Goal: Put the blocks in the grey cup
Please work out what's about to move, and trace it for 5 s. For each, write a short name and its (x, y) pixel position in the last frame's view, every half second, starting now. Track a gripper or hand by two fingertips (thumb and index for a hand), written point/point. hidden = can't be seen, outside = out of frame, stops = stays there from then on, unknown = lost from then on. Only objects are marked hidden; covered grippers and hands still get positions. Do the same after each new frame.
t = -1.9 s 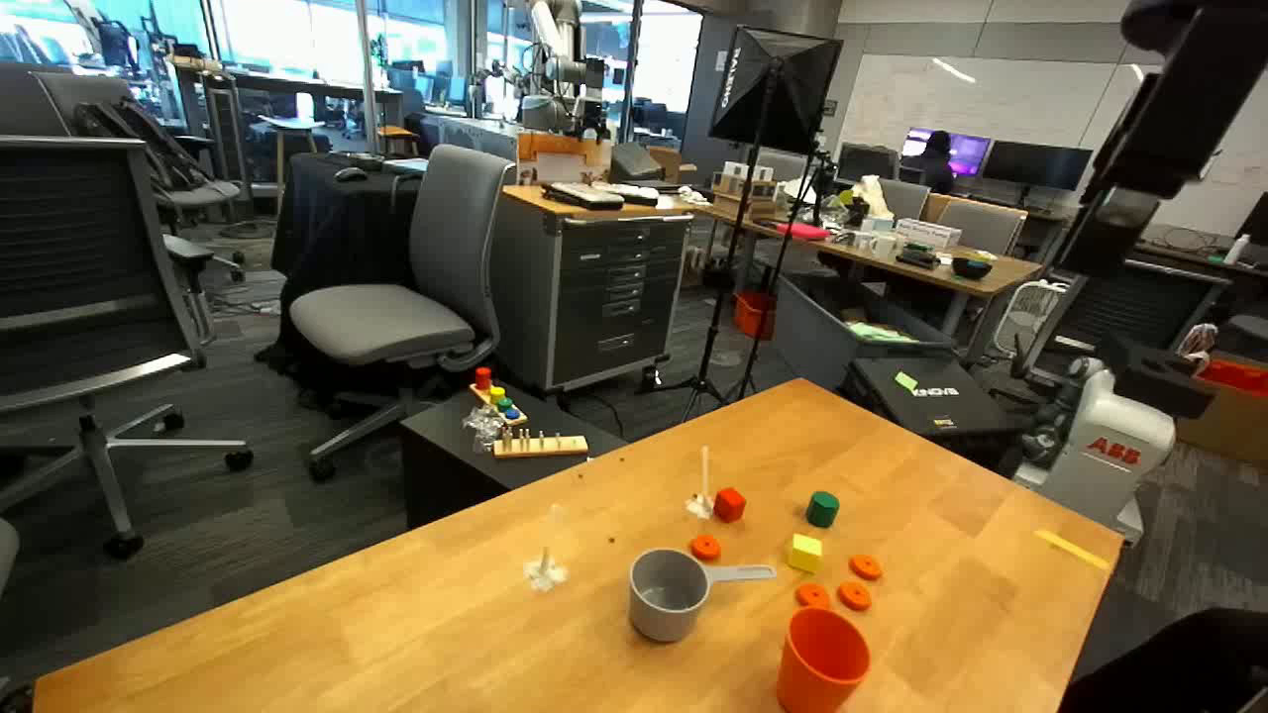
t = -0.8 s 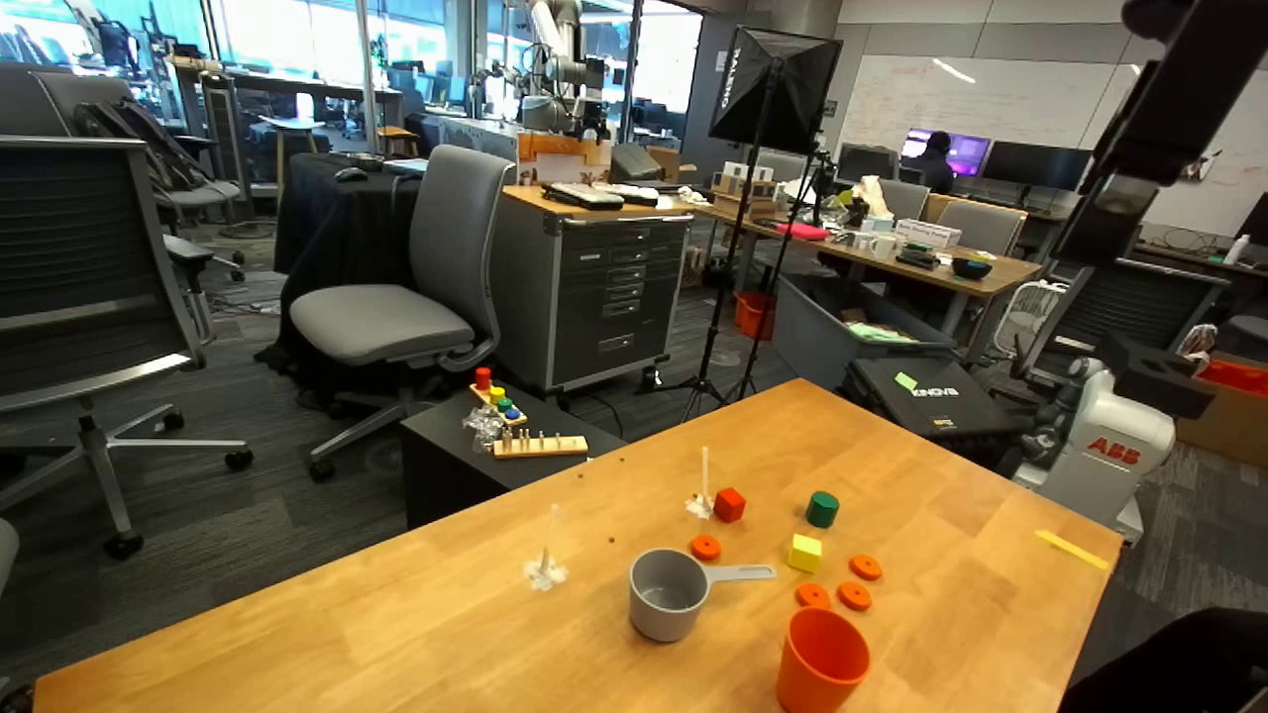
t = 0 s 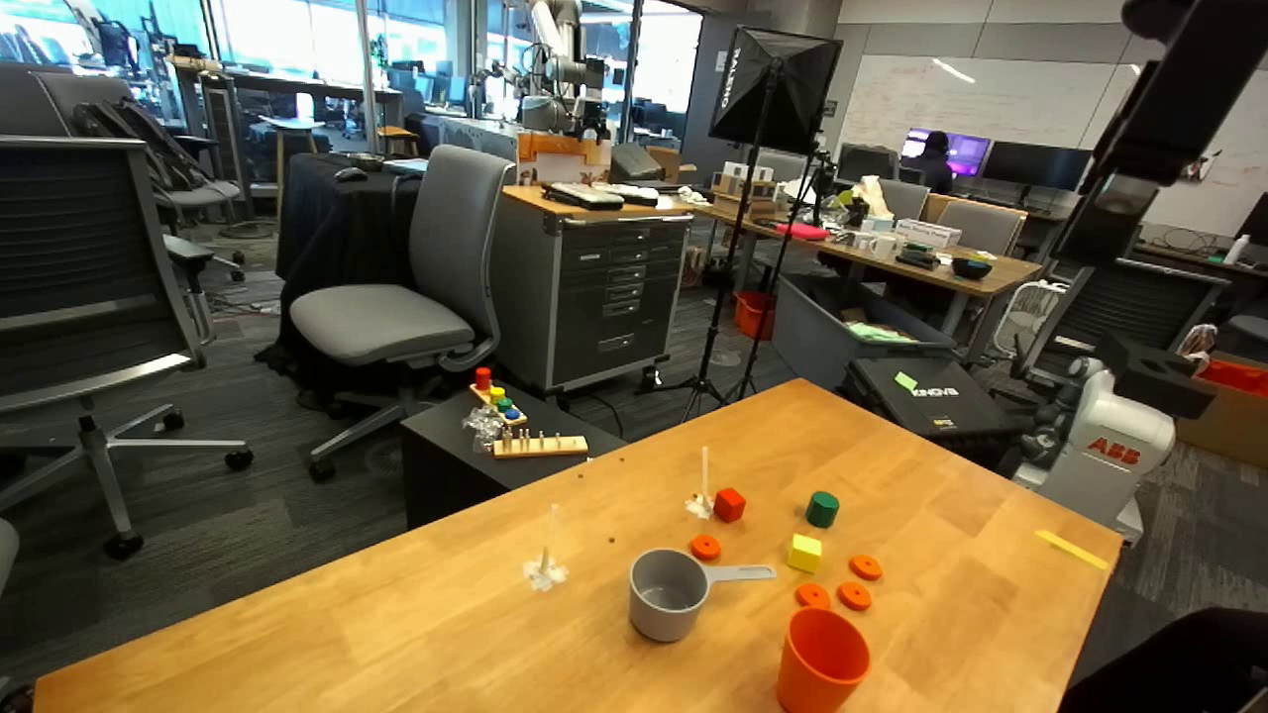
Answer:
white VR controller: hidden hidden hidden hidden hidden hidden (1239, 471) (1204, 556) (1206, 523) (1214, 464) (1213, 509)
human hand: outside outside outside outside outside outside (1246, 476)/(1220, 497) (1216, 560)/(1185, 575) (1214, 525)/(1184, 540) (1218, 466)/(1182, 480) (1224, 513)/(1188, 525)
gripper: (1069, 257)/(1084, 259) (1069, 257)/(1084, 259) (1069, 257)/(1084, 259) (1069, 264)/(1084, 268) (1068, 270)/(1081, 275) (1060, 269)/(1069, 274) (998, 139)/(984, 127) (915, 240)/(878, 241) (894, 345)/(847, 352) (893, 362)/(845, 371) (900, 469)/(853, 488)

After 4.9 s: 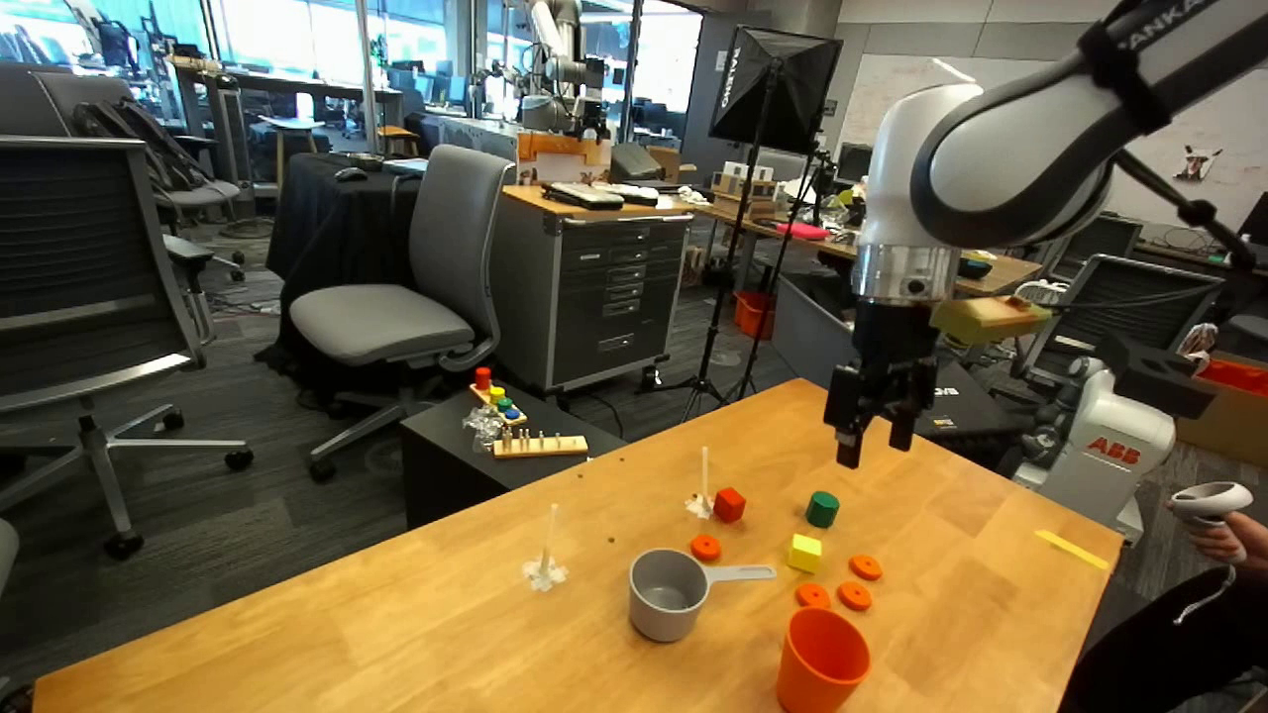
white VR controller: (1213, 509) (1216, 508) (1227, 508) (1253, 512) (1260, 520) hidden hidden hidden hidden (1247, 541) (1243, 550)
human hand: (1222, 513)/(1187, 525) (1227, 512)/(1192, 524) (1238, 512)/(1206, 526) (1258, 515)/(1228, 535) outside outside outside outside outside (1259, 545)/(1243, 560) (1254, 555)/(1236, 570)
gripper: (897, 446)/(850, 463) (922, 512)/(879, 536) (900, 501)/(856, 528) (852, 490)/(802, 504) (819, 503)/(763, 500) (815, 524)/(755, 509) (813, 536)/(753, 505) (854, 565)/(789, 532) (890, 564)/(822, 533) (869, 547)/(804, 516) (846, 560)/(782, 530)

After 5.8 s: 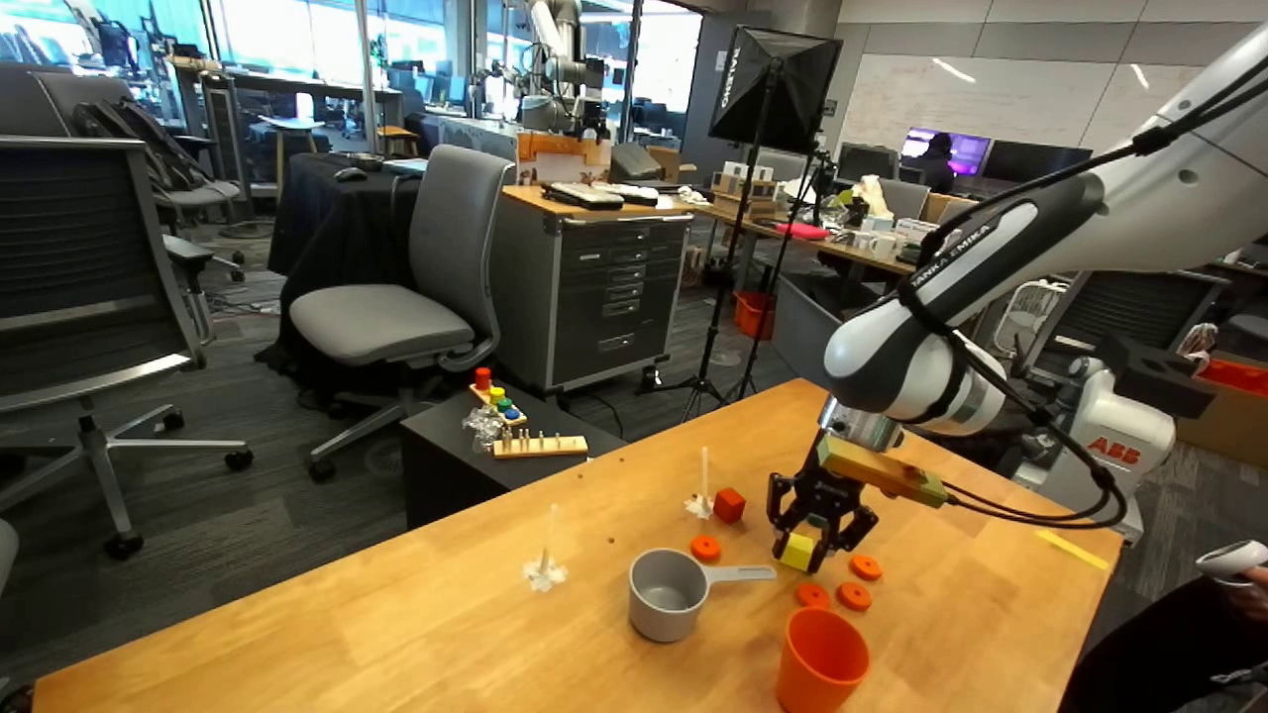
yellow block: (798, 553) (789, 519) (780, 486) (770, 455) (753, 446) (747, 464) (747, 481) (745, 492) (739, 490) stops
white VR controller: (1236, 564) (1215, 535) (1193, 506) (1172, 481) (1153, 507) (1153, 516) (1155, 533) (1151, 531) (1148, 530) (1148, 526) (1157, 517)
human hand: (1246, 570)/(1224, 586) (1224, 542)/(1201, 557) (1202, 514)/(1178, 528) (1180, 489)/(1156, 503) (1163, 513)/(1137, 527) (1163, 522)/(1135, 534) (1167, 539)/(1139, 553) (1161, 537)/(1134, 549) (1159, 536)/(1131, 549) (1160, 531)/(1131, 545) (1166, 521)/(1138, 537)
gripper: (812, 570)/(777, 558) (806, 565)/(779, 556) (794, 525)/(768, 517) (777, 471)/(752, 462) (760, 461)/(735, 453) (756, 480)/(731, 473) (755, 495)/(731, 490) (753, 507)/(729, 503) (746, 502)/(722, 498) (751, 500)/(717, 495) (768, 495)/(712, 488)

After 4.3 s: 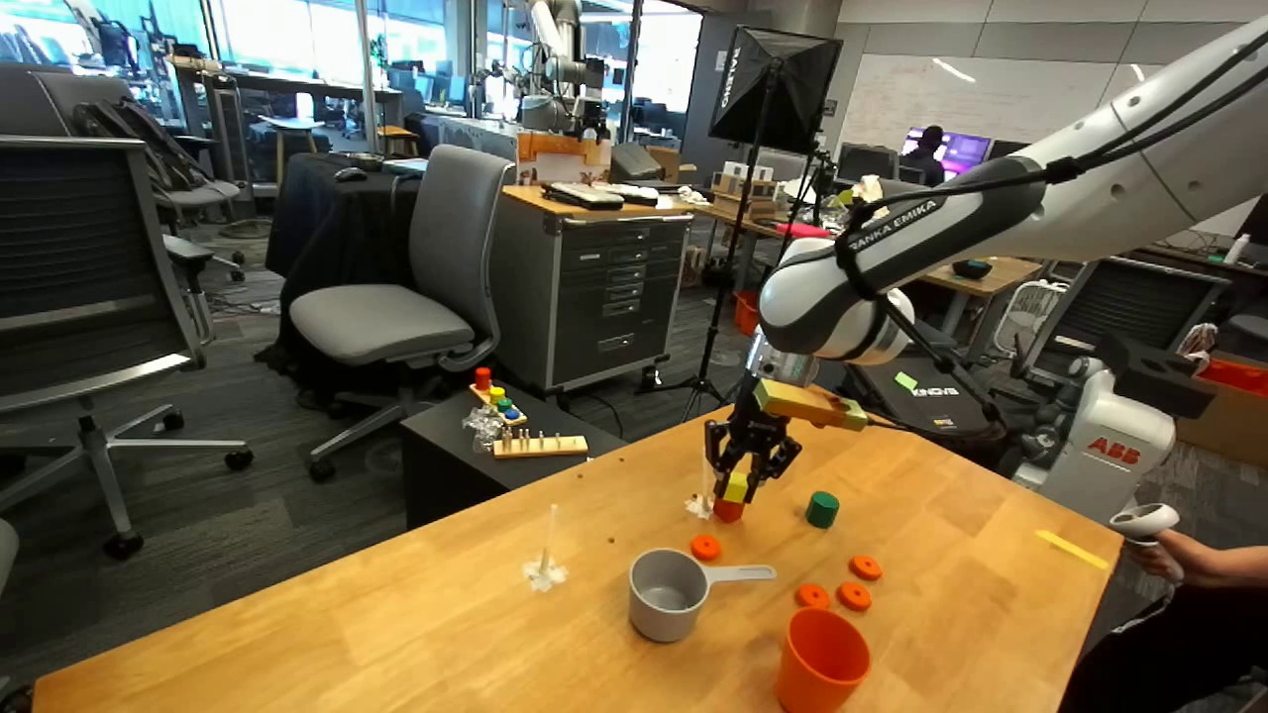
white VR controller: (1145, 529) (1153, 519) (1161, 518) (1165, 513) (1176, 502) (1185, 505) (1184, 522) (1176, 529) (1168, 538) (1160, 545) (1155, 547)
human hand: (1157, 535)/(1129, 549) (1167, 525)/(1136, 539) (1157, 515)/(1135, 532) (1157, 507)/(1125, 509) (1168, 496)/(1136, 500) (1182, 502)/(1151, 512) (1189, 522)/(1159, 541) (1185, 530)/(1152, 549) (1178, 542)/(1145, 559) (1170, 551)/(1137, 567) (1165, 555)/(1130, 570)
gripper: (745, 501)/(721, 498) (763, 494)/(710, 487) (792, 497)/(737, 500) (813, 475)/(763, 494) (794, 462)/(746, 483) (779, 449)/(732, 468) (759, 468)/(711, 482) (761, 480)/(713, 493) (767, 487)/(720, 500) (769, 501)/(721, 516) (762, 496)/(716, 510)

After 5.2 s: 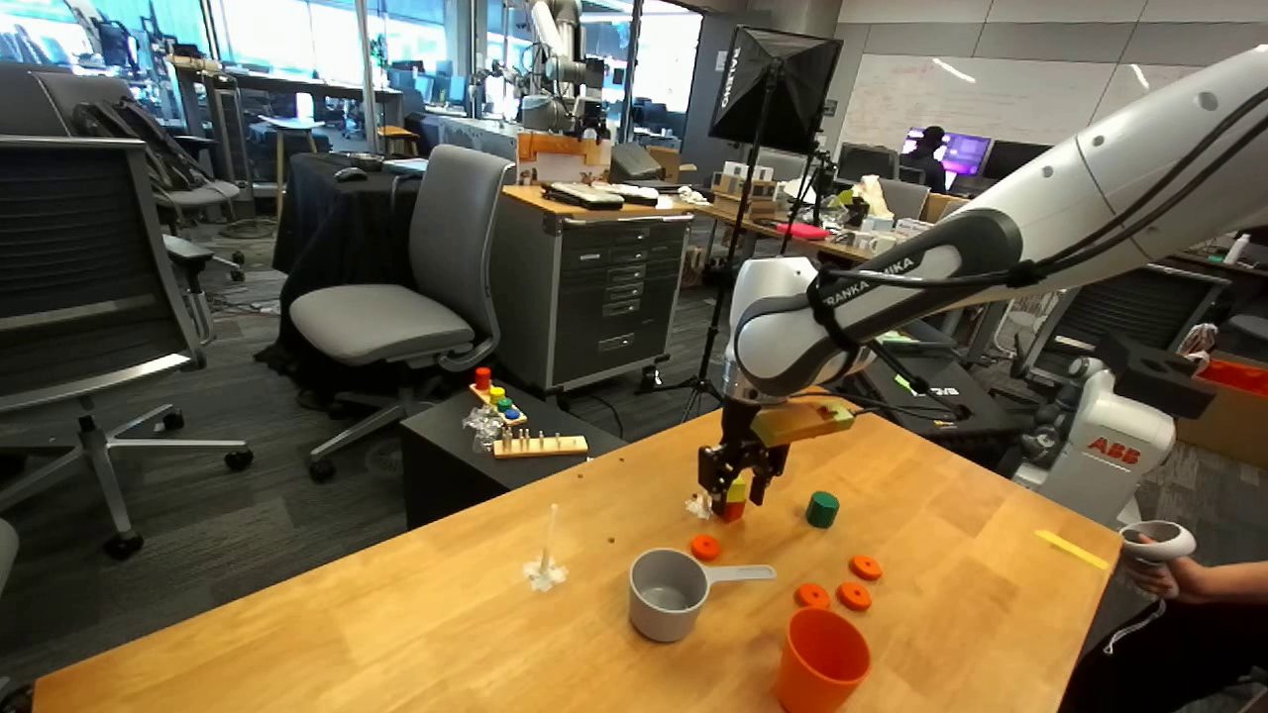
yellow block: (731, 487) (735, 485) (729, 467) (722, 432) (710, 448) (713, 496) (719, 533) (712, 545) (694, 544) (682, 550) (681, 558)
red block: (729, 505) (733, 503) (725, 487) (714, 452) (701, 471) (703, 521) (710, 559) (705, 572) (689, 570) (680, 576) (680, 583)
white VR controller: (1155, 549) (1168, 532) (1213, 473) (1253, 436) hidden (1262, 483) (1252, 501) (1242, 506) (1237, 499) (1231, 520) (1228, 528)
human hand: (1165, 557)/(1129, 570) (1178, 538)/(1146, 556) (1217, 477)/(1181, 493) (1256, 438)/(1227, 462) outside (1260, 487)/(1226, 483) (1249, 498)/(1209, 496) (1239, 498)/(1192, 499) (1234, 489)/(1185, 491) (1225, 511)/(1177, 513) (1220, 520)/(1173, 521)
gripper: (755, 503)/(719, 514) (746, 510)/(728, 515) (738, 493)/(720, 498) (728, 458)/(710, 462) (717, 466)/(698, 473) (719, 533)/(699, 545) (730, 563)/(711, 576) (725, 578)/(707, 592) (701, 570)/(683, 585) (693, 576)/(674, 592) (694, 583)/(676, 598)

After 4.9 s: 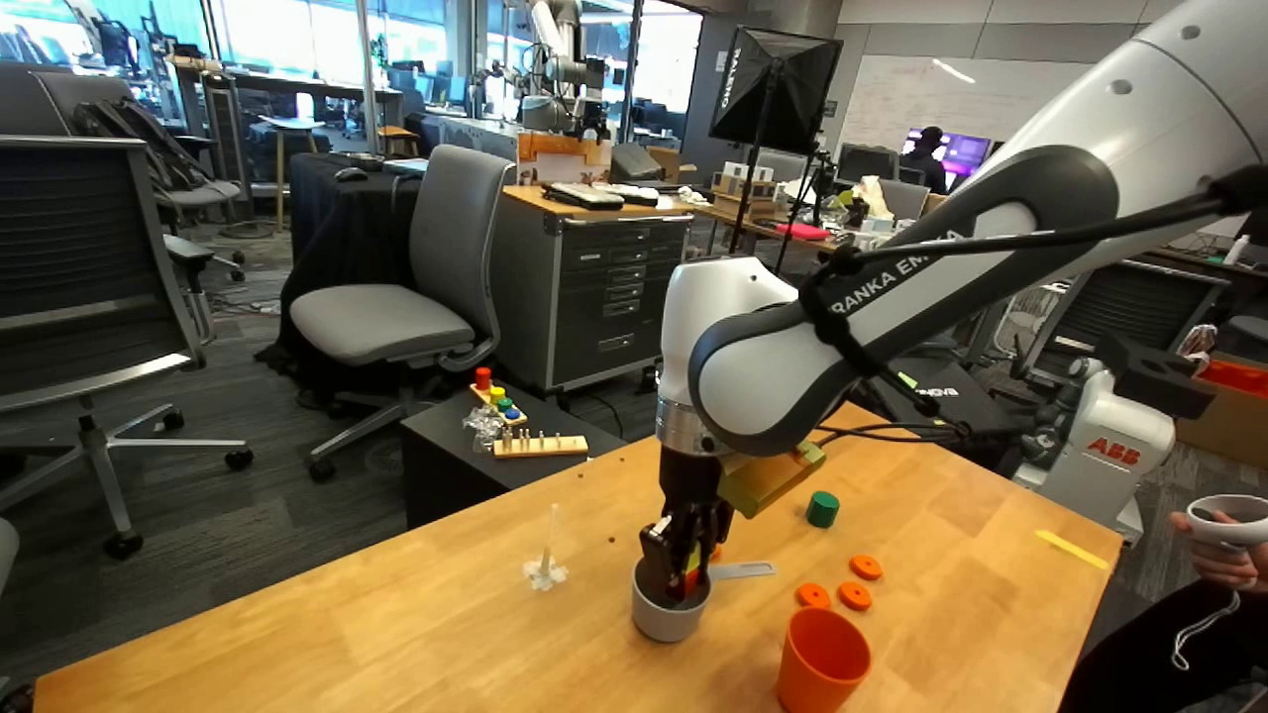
yellow block: (682, 557) (679, 567) (676, 572) (668, 572) (664, 572) (666, 577) (664, 580) stops
red block: (680, 582) (680, 589) (682, 596) (676, 596) (672, 596) (674, 602) stops
white VR controller: (1228, 527) (1229, 536) (1234, 533) (1237, 527) (1242, 521) (1250, 519) (1256, 513) (1258, 509) (1260, 503) (1263, 496) (1264, 491)
human hand: (1220, 519)/(1173, 519) (1221, 528)/(1173, 530) (1230, 523)/(1179, 525) (1235, 518)/(1185, 519) (1242, 513)/(1193, 513) (1253, 511)/(1201, 513) (1258, 505)/(1209, 507) (1260, 501)/(1213, 501) (1262, 497)/(1217, 495) (1264, 491)/(1219, 488) (1264, 487)/(1220, 483)
gripper: (695, 583)/(676, 598) (693, 590)/(675, 606) (694, 590)/(668, 612) (689, 588)/(661, 611) (691, 576)/(654, 607) (684, 585)/(656, 609) (678, 592)/(659, 610) (676, 594)/(657, 613) (676, 594)/(657, 612) (683, 580)/(647, 613) (674, 582)/(653, 601)

